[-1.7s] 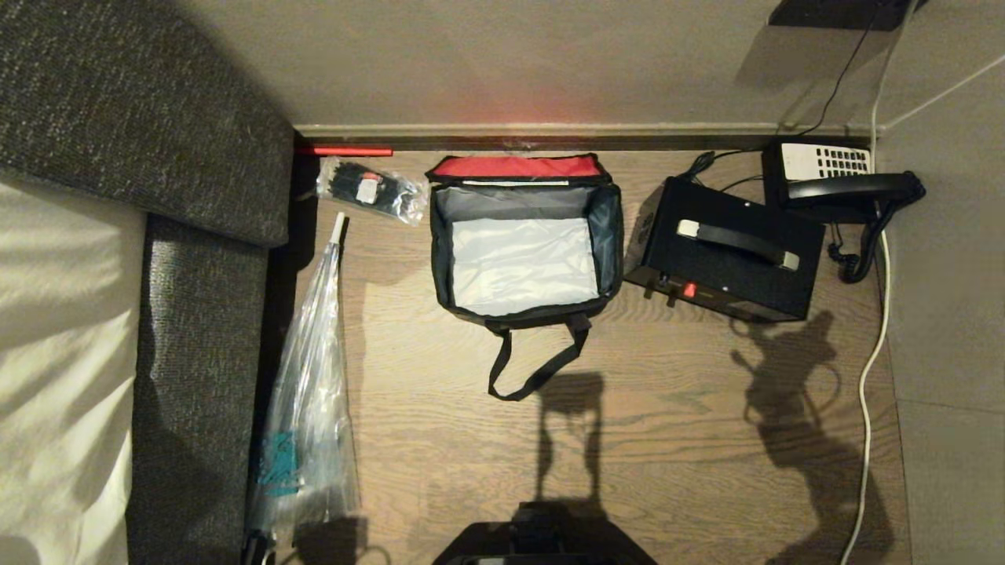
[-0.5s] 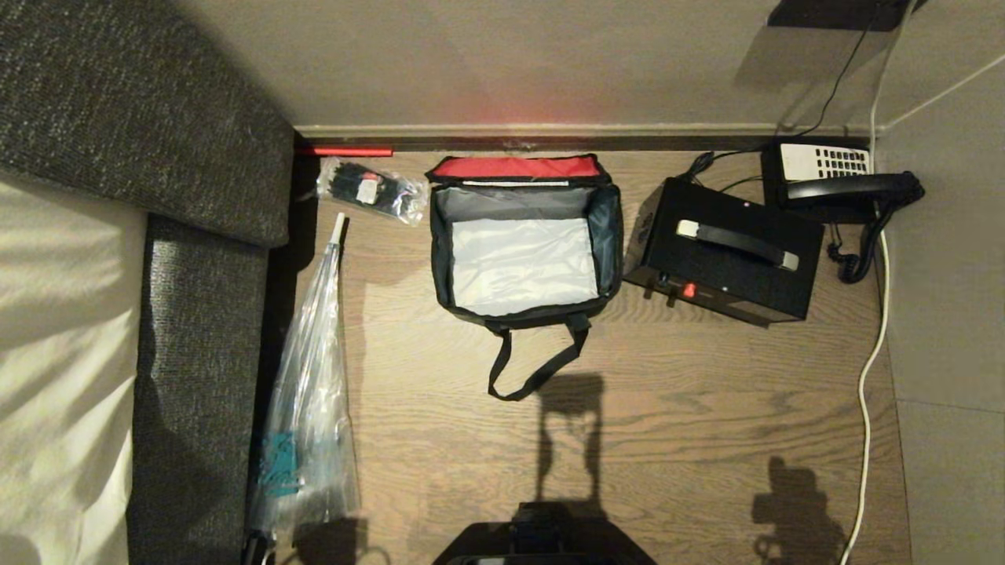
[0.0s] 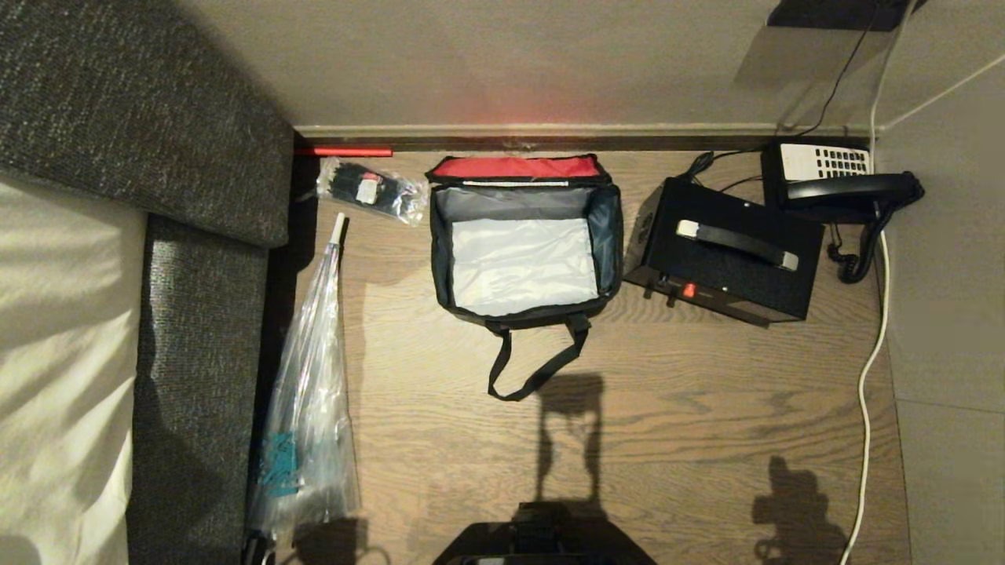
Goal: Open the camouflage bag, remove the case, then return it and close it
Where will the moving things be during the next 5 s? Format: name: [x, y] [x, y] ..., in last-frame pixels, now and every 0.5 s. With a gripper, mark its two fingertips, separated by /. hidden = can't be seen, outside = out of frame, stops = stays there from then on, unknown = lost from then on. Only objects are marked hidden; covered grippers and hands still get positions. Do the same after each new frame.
robot's right gripper: outside outside outside outside outside outside outside outside [992, 400]/[994, 400] [769, 301]/[770, 300] [791, 273]/[798, 265]

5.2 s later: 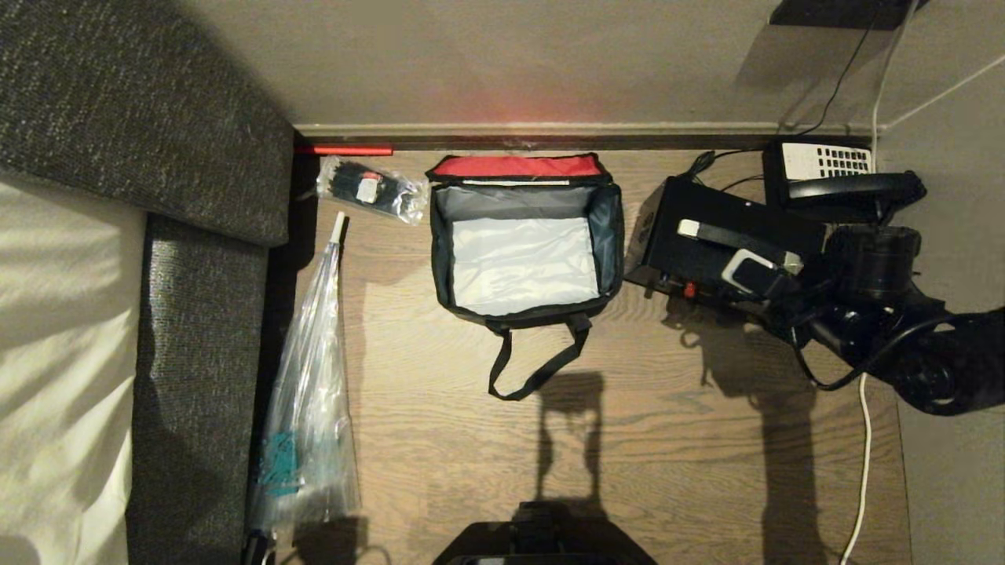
robot's right gripper: [773, 283]/[793, 258] [746, 272]/[790, 230] [749, 267]/[791, 214] [749, 279]/[788, 226] [741, 271]/[784, 218] [732, 262]/[771, 210] [740, 248]/[778, 196] [746, 248]/[786, 197] [745, 240]/[788, 190] [731, 239]/[775, 191] [725, 251]/[767, 205]

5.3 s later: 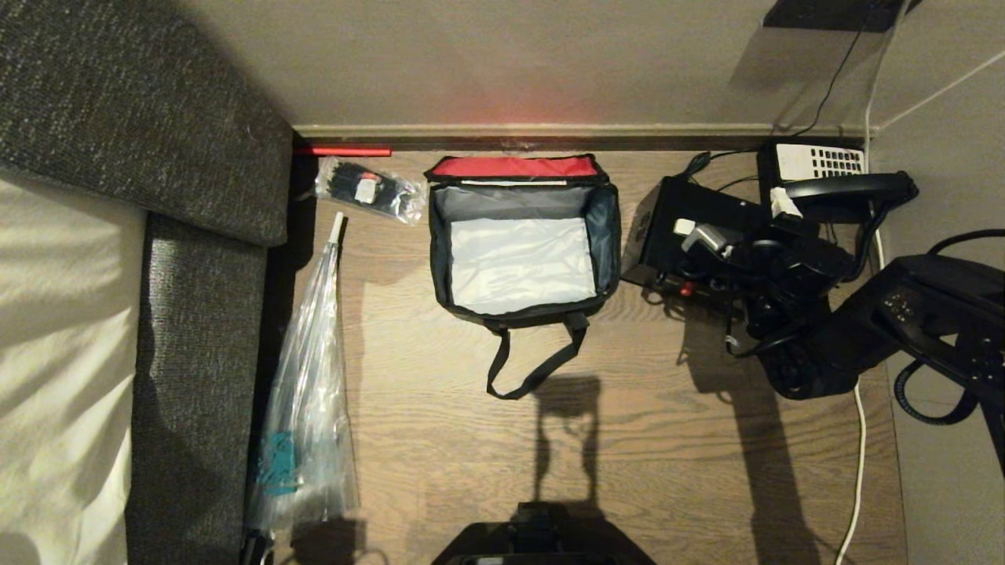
black case with handle: [724, 251] [724, 251] [724, 251] [724, 250] [726, 246] [731, 238] [741, 217] [751, 197] [765, 176] [769, 161] [750, 155]
robot's right gripper: [724, 247]/[765, 202] [722, 250]/[762, 205] [730, 246]/[743, 232] [737, 238]/[740, 235] [746, 216]/[749, 213] [760, 192]/[764, 189] [772, 174]/[775, 170] [796, 146]/[800, 142] [837, 104]/[842, 99] [849, 81]/[855, 75] [827, 64]/[833, 58]

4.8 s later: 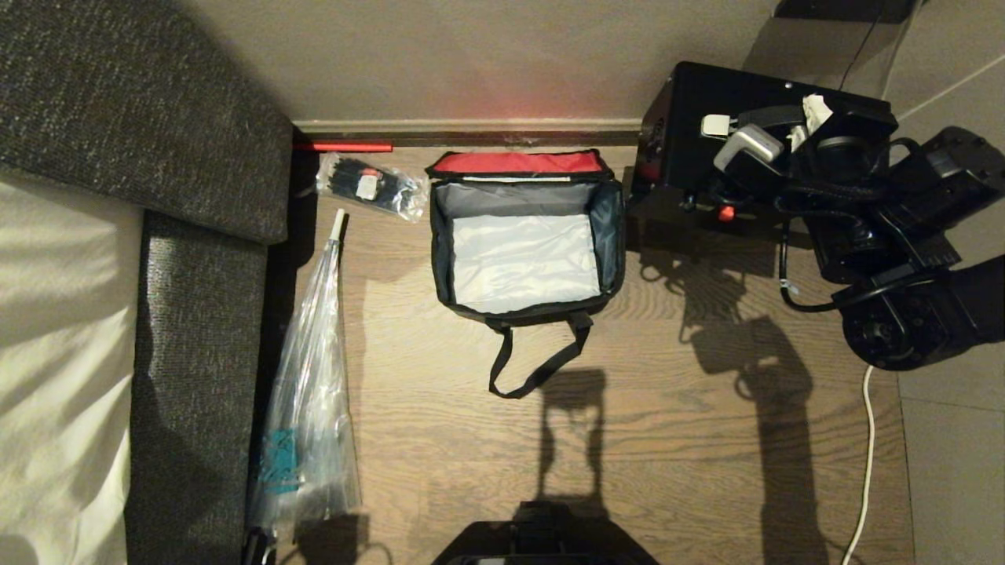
black case with handle: [760, 157] [734, 153] [706, 150] [666, 160] [632, 171] [605, 183] [581, 196] [562, 205] [545, 206] [539, 217] [539, 222]
robot's right gripper: [833, 73]/[839, 67] [813, 57]/[819, 51] [767, 58]/[774, 51] [715, 72]/[720, 65] [669, 82]/[674, 75] [630, 96]/[635, 89] [600, 112]/[604, 105] [580, 129]/[583, 123] [561, 128]/[564, 121] [544, 149]/[547, 143] [538, 159]/[541, 154]

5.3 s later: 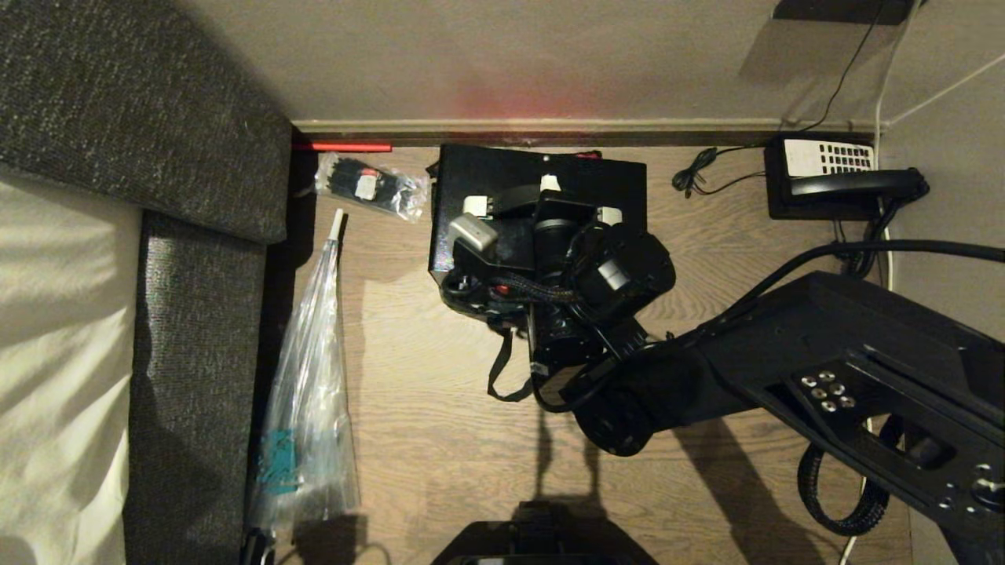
black case with handle: [539, 224] [534, 232] [526, 250] [523, 260] [519, 274] [517, 285] [518, 285] [529, 276] [554, 252] [558, 233] [566, 222]
camouflage bag with red lid: [526, 243] [526, 246] [520, 253] [516, 259] [513, 267] [513, 273] [515, 272] [525, 266] [548, 250] [550, 242] [551, 239]
robot's right gripper: [546, 163]/[549, 158] [542, 176]/[545, 171] [534, 194]/[536, 189] [531, 214]/[533, 209] [525, 236]/[526, 232] [523, 251]/[524, 247] [522, 255]/[523, 251] [533, 236]/[535, 232] [555, 203]/[557, 198] [565, 182]/[567, 177] [573, 173]/[575, 168]

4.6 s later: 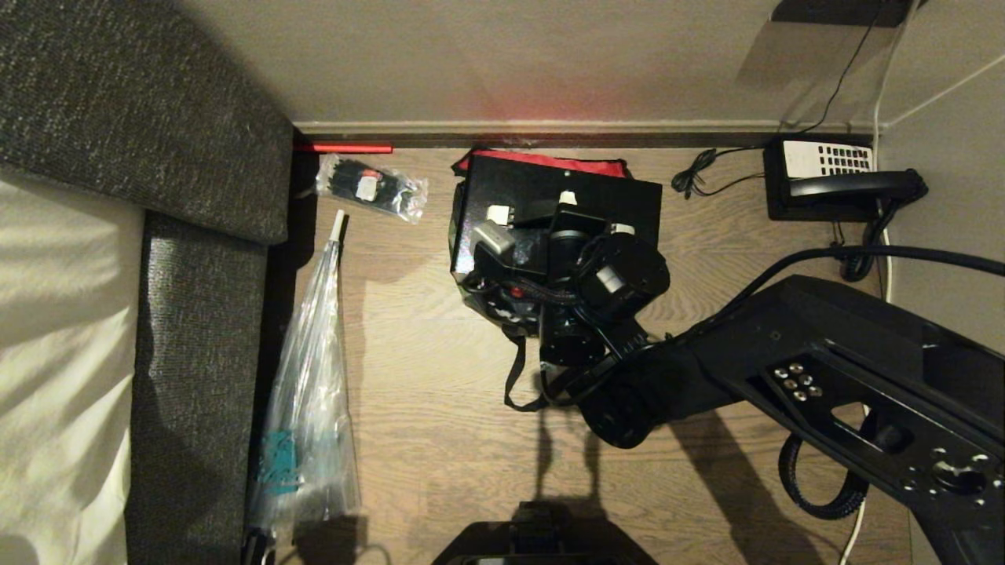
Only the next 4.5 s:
black case with handle: [559, 231] [568, 220] [574, 215] [580, 210] [588, 204] [590, 201] [595, 196] [598, 200] [603, 202] [610, 198]
camouflage bag with red lid: [550, 242] [551, 239] [555, 236] [560, 234] [564, 232] [564, 232] [566, 232] stops
robot's right gripper: [566, 181]/[568, 177] [577, 167]/[579, 162] [589, 149]/[592, 144] [598, 142]/[601, 136] [605, 137]/[608, 131] [607, 133]/[611, 127] [613, 126]/[617, 120] [613, 132]/[617, 126] [624, 134]/[627, 128] [629, 127]/[632, 121]

